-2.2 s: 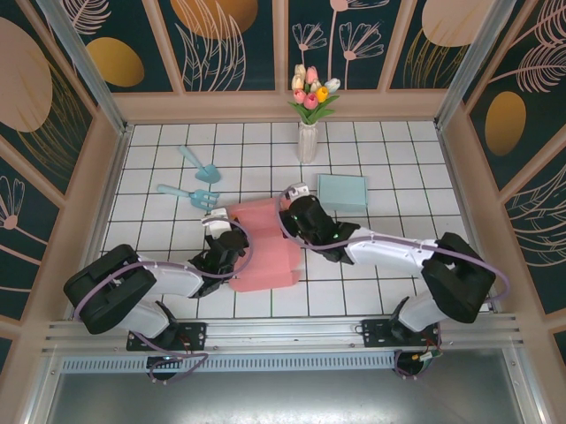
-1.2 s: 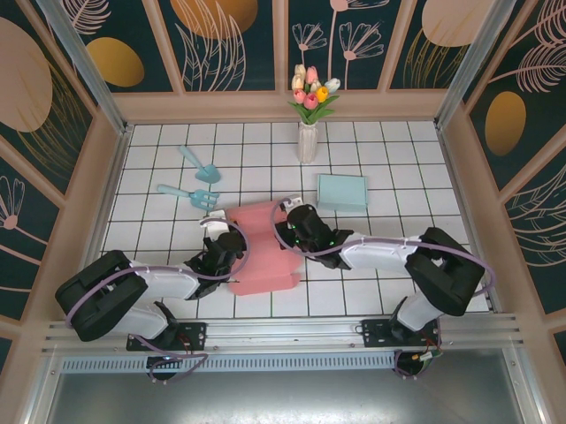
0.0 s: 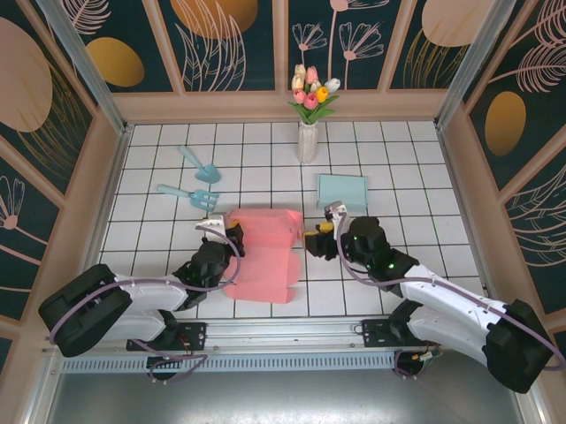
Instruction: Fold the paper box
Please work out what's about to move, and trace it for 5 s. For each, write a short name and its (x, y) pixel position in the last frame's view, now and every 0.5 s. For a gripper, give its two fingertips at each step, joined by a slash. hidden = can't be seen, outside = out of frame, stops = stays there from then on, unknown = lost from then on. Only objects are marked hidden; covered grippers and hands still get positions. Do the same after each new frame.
pink paper box: (264, 253) (264, 253) (265, 248) (265, 247) (267, 243) (266, 242) (266, 243) (276, 242) (279, 248) (278, 250) (279, 245)
robot's left gripper: (236, 221)/(237, 221) (238, 220)/(239, 220) (234, 221)/(235, 221) (231, 223)/(233, 223) (231, 220)/(232, 220) (230, 221)/(231, 221) (230, 222)/(232, 221) (239, 219)/(241, 219) (272, 206)/(274, 206) (269, 222)/(271, 224) (270, 214)/(278, 223)
robot's right gripper: (305, 234)/(317, 227) (290, 245)/(299, 236) (282, 226)/(293, 221) (280, 222)/(287, 219) (285, 213)/(288, 212) (276, 226)/(289, 221) (284, 220)/(301, 214) (302, 213)/(320, 209) (346, 214)/(365, 212) (356, 215)/(374, 213) (358, 215)/(377, 213)

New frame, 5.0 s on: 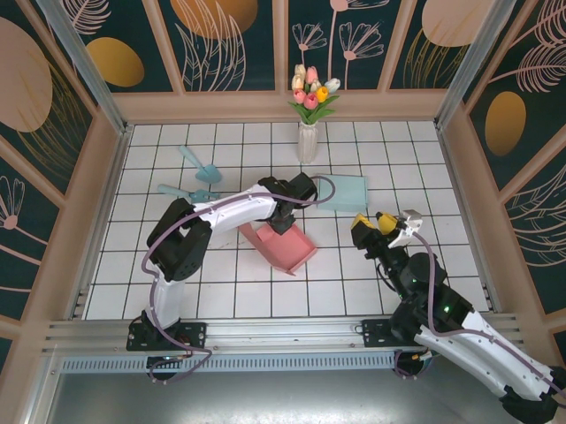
pink paper box: (279, 245) (279, 245) (277, 250) (274, 255) (272, 261) (272, 261) (273, 259) (282, 252) (288, 249) (294, 246) (293, 236)
robot's left gripper: (270, 215)/(277, 223) (264, 185)/(282, 191) (232, 233)/(253, 219) (226, 236)/(244, 221) (222, 259)/(239, 245) (209, 260)/(227, 246) (207, 263)/(225, 249) (218, 263)/(237, 249) (232, 264)/(250, 251) (240, 265)/(257, 253) (255, 256)/(258, 254)
robot's right gripper: (358, 215)/(377, 213) (358, 215)/(377, 213) (352, 216)/(372, 215) (353, 216)/(373, 214) (352, 216)/(372, 214) (292, 235)/(311, 224) (281, 243)/(298, 229) (306, 232)/(324, 225) (311, 231)/(327, 226) (317, 229)/(333, 227) (316, 230)/(331, 228)

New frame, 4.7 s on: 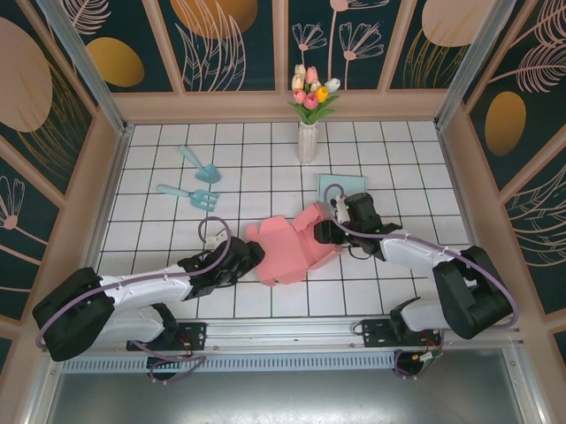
pink paper box: (294, 245) (293, 230) (291, 221) (298, 222) (311, 223) (313, 221) (311, 225) (309, 229) (310, 232) (312, 234) (312, 236)
robot's left gripper: (244, 263)/(259, 251) (259, 247)/(259, 246) (262, 201)/(263, 201) (285, 212)/(285, 212) (295, 205)/(296, 205) (293, 208)/(294, 209) (290, 212)/(291, 212) (279, 221)/(280, 221) stops
robot's right gripper: (316, 230)/(332, 228) (315, 228)/(331, 226) (321, 194)/(341, 189) (318, 202)/(330, 187) (329, 220)/(336, 201) (330, 224)/(335, 207) (328, 219)/(333, 204) (327, 213)/(332, 195) (328, 207)/(336, 192) (323, 212)/(333, 203) (325, 218)/(335, 207)

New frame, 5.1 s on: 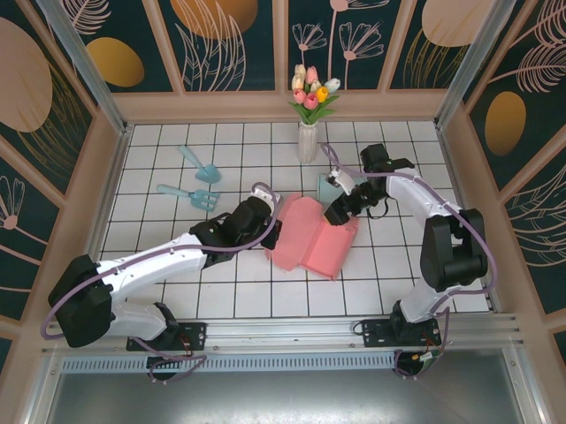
pink paper box: (312, 237) (309, 234) (307, 233) (303, 235) (304, 236) (304, 230) (304, 233) (304, 236) (303, 234) (299, 239) (291, 254)
robot's right gripper: (325, 219)/(335, 208) (329, 216)/(341, 205) (322, 226)/(331, 218) (322, 230)/(326, 224) (327, 232)/(327, 230) (327, 213)/(327, 213) (325, 223)/(326, 219) (334, 228)/(335, 227) (331, 226)/(336, 212) (324, 202)/(343, 185) (334, 215)/(354, 207)

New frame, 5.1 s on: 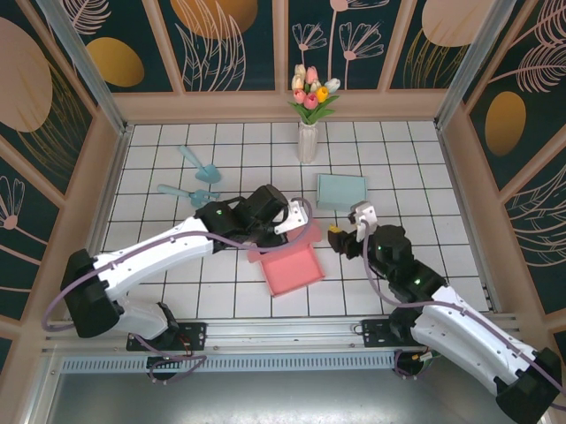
pink paper box: (288, 258) (285, 251) (282, 250) (282, 255) (277, 260) (275, 261) (275, 262) (276, 262) (282, 251) (287, 243) (287, 244)
robot's left gripper: (282, 229)/(282, 229) (279, 227)/(279, 228) (277, 226)/(277, 227) (276, 232)/(276, 232) (267, 236)/(268, 237) (264, 237)/(264, 237) (265, 238)/(265, 239) (266, 241)/(266, 242) (267, 210)/(274, 223) (202, 194)/(215, 189) (237, 203)/(245, 201)
robot's right gripper: (331, 226)/(349, 216) (327, 224)/(342, 213) (314, 237)/(324, 222) (307, 251)/(313, 233) (311, 245)/(317, 223) (308, 247)/(313, 225) (297, 256)/(299, 236) (294, 244)/(294, 244) (309, 237)/(309, 236) stops

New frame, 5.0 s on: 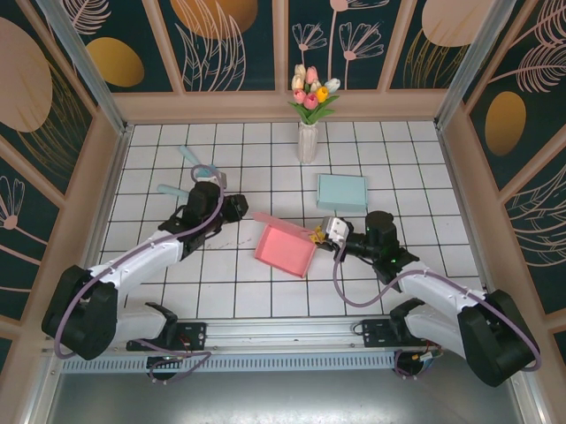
pink paper box: (287, 244) (287, 245) (287, 248) (287, 252) (287, 250) (287, 250) (285, 252) (282, 252) (279, 254) (277, 256) (275, 259)
robot's left gripper: (237, 203)/(244, 201) (250, 220)/(256, 219) (244, 241)/(250, 240) (232, 225)/(240, 223) (252, 218)/(258, 217) (259, 225)/(264, 225) (257, 228)/(263, 228) (229, 221)/(238, 220) (239, 227)/(251, 226) (237, 240)/(249, 239) (236, 240)/(248, 238)
robot's right gripper: (311, 234)/(311, 234) (311, 233)/(311, 233) (307, 245)/(307, 245) (311, 250)/(311, 250) (313, 248)/(313, 248) (313, 249)/(313, 249) (309, 253)/(309, 253) (306, 257)/(306, 257) (297, 261)/(298, 260) (293, 268)/(295, 256) (299, 277)/(302, 261)

